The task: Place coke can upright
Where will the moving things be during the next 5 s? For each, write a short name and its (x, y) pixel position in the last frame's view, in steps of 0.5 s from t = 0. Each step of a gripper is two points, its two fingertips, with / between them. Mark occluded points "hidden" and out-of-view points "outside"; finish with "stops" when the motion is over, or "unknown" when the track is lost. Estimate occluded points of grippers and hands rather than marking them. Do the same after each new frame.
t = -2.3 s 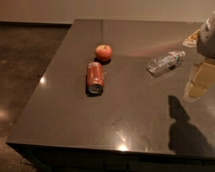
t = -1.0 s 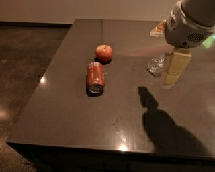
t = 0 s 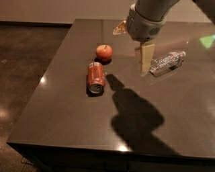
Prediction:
robot gripper: (114, 33)/(143, 75) (104, 38)/(141, 75) (95, 44)/(138, 74) (88, 52)/(135, 77) (82, 60)/(131, 80) (76, 66)/(127, 80) (73, 69)/(122, 80) (73, 71)/(122, 80) (78, 76)/(117, 82) (85, 79)/(110, 83) (85, 77)/(105, 81)

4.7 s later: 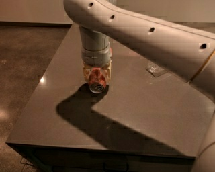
red coke can: (97, 78) (94, 73) (92, 67) (97, 66) (105, 71) (107, 77) (105, 82) (98, 84) (92, 85) (90, 86) (89, 87)
robot gripper: (87, 81)/(108, 84) (84, 75)/(104, 80) (80, 66)/(98, 75) (87, 61)/(103, 75) (96, 64)/(107, 79) (100, 69)/(107, 85) (98, 74)/(104, 90) (92, 75)/(97, 91) (87, 76)/(90, 92) (86, 76)/(87, 93) (86, 77)/(87, 93)

